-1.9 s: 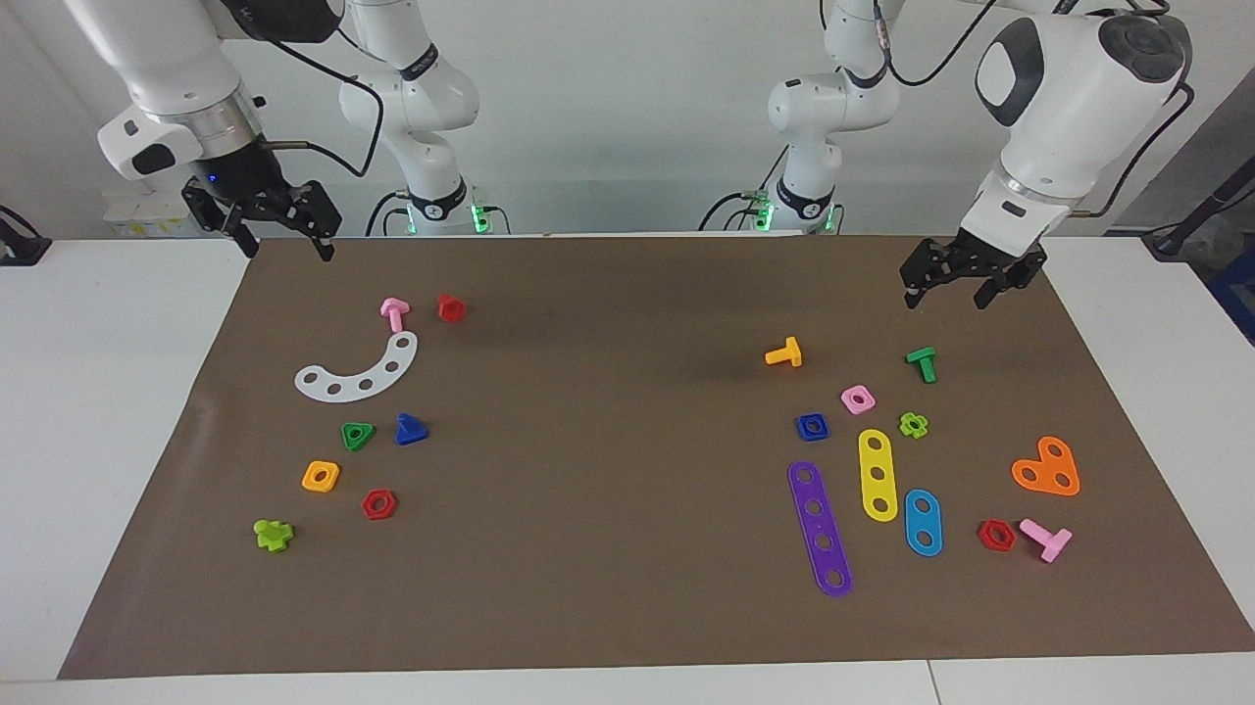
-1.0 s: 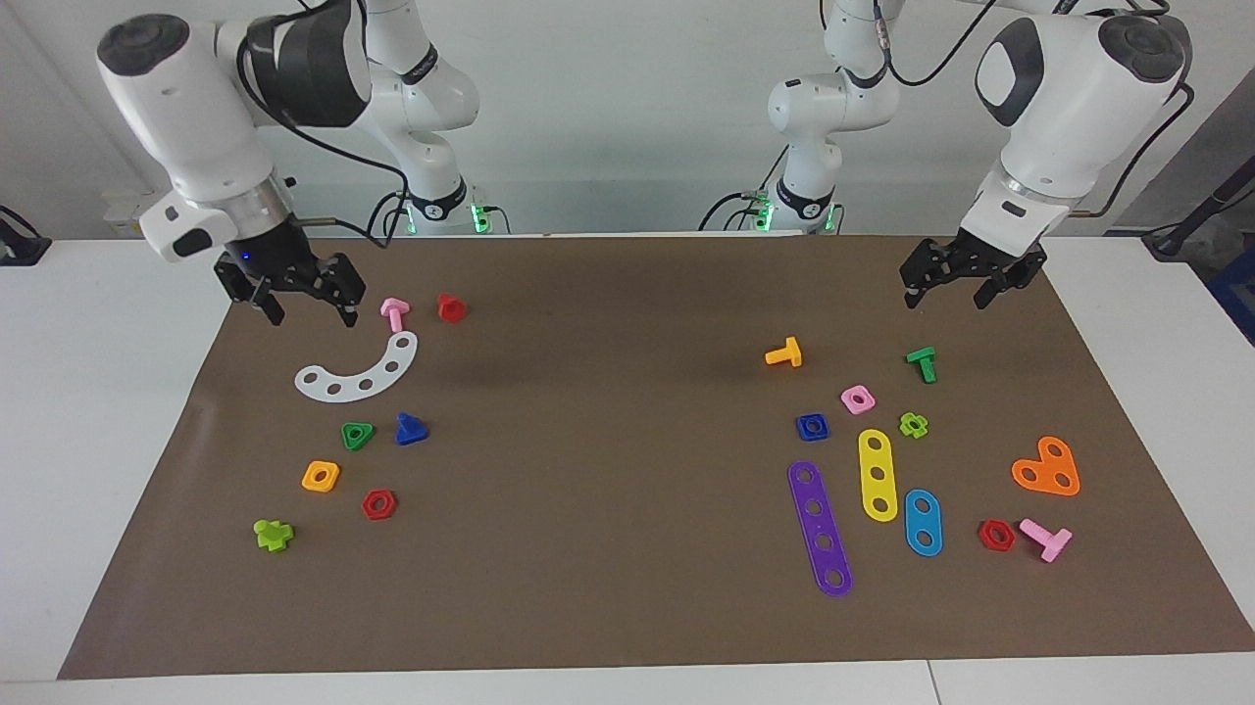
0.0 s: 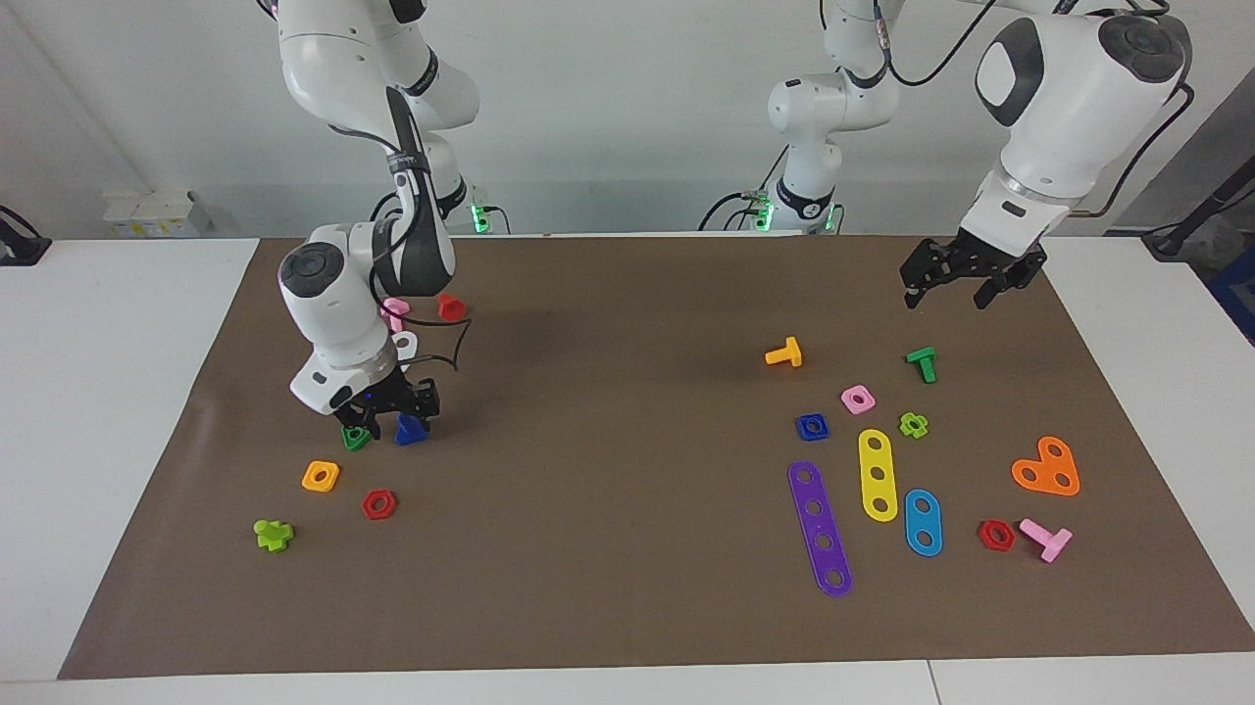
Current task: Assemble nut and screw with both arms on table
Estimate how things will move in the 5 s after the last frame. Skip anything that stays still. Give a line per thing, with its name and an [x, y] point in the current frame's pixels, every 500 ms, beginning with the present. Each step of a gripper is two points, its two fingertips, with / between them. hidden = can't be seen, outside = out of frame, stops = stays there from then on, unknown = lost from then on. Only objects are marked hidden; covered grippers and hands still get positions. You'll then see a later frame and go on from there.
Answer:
blue triangular-head screw: [410, 429] [407, 430] [403, 431] [400, 429] [499, 408] [601, 409] [629, 418] [627, 426] stops
robot's left gripper: [914, 302]/[979, 302] [914, 302]/[979, 302] [914, 302]/[979, 302] [914, 302]/[979, 302] [913, 305]/[978, 304] [880, 326]/[941, 324] [840, 382]/[895, 379] [805, 419]/[852, 413] [796, 428]/[839, 423] [796, 428]/[831, 424] [799, 428]/[827, 425]
robot's right gripper: [377, 434]/[425, 427] [382, 431]/[408, 426] [389, 430]/[406, 427] [391, 429]/[402, 428] [484, 403]/[496, 404] [592, 405]/[603, 406] [623, 415]/[634, 416] [618, 420]/[635, 422] [555, 413]/[612, 419] [350, 356]/[413, 365] [267, 281]/[331, 288]

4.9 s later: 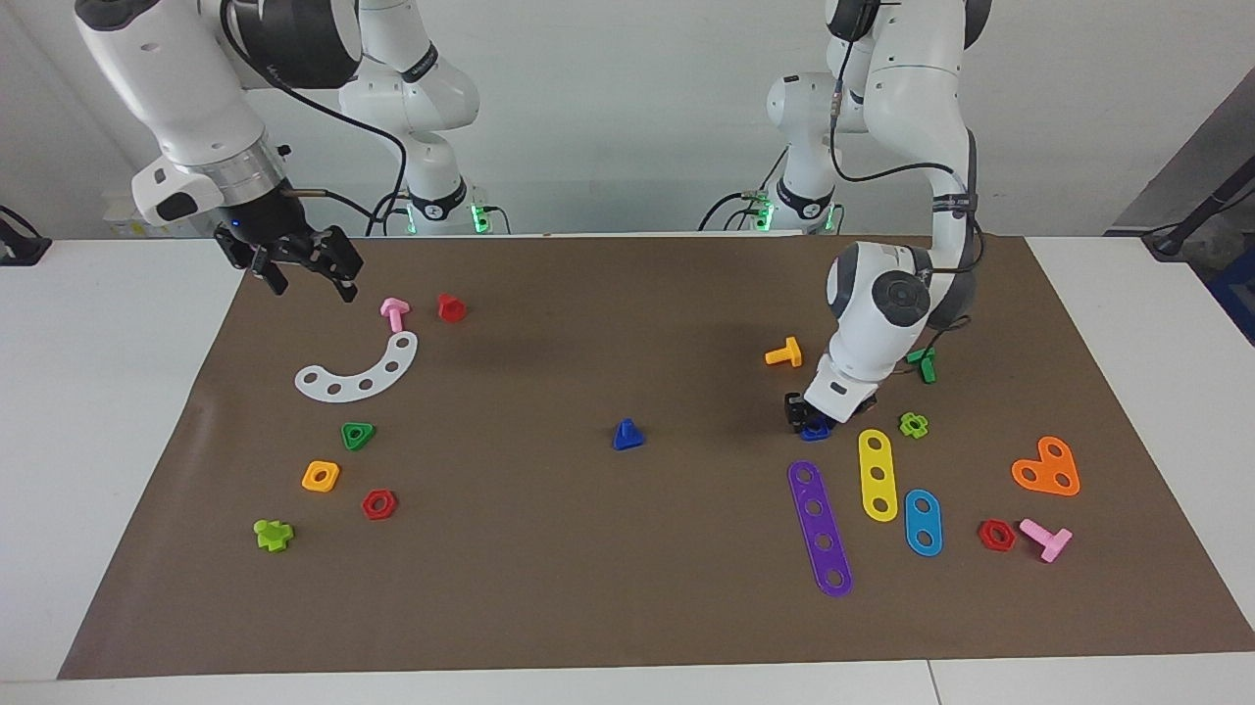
blue square nut: [812, 427] [811, 427] [774, 430] [704, 435] [644, 423] [626, 415] stops
robot's left gripper: [798, 428]/[829, 425] [801, 429]/[826, 426] [778, 431]/[806, 431] [682, 430]/[710, 433] [628, 425]/[656, 429] [612, 415]/[639, 419] [613, 416]/[640, 420] [615, 417]/[641, 421] [617, 422]/[643, 426] [605, 421]/[658, 428] [703, 456]/[761, 452]
robot's right gripper: [284, 290]/[349, 297] [231, 265]/[296, 273] stops

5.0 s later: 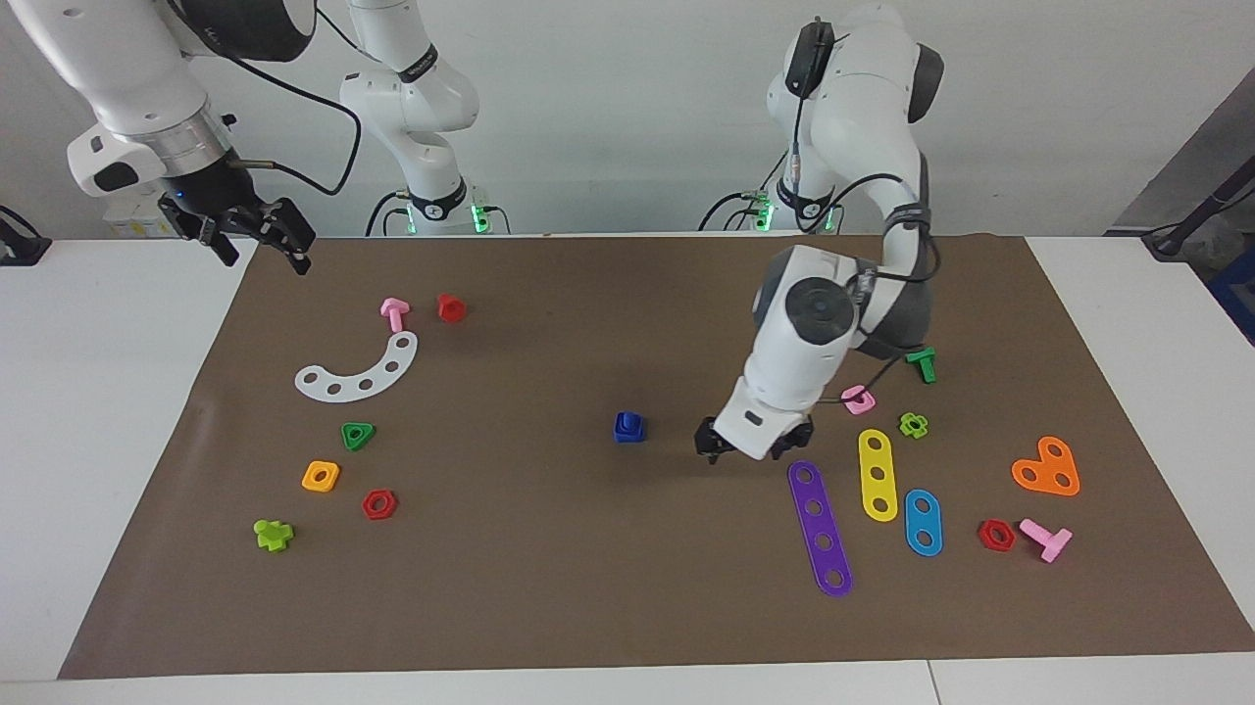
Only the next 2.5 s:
robot's left gripper: [706, 457]/[764, 453] [864, 437]/[926, 434] [887, 375]/[950, 373] [904, 305]/[971, 302] stops

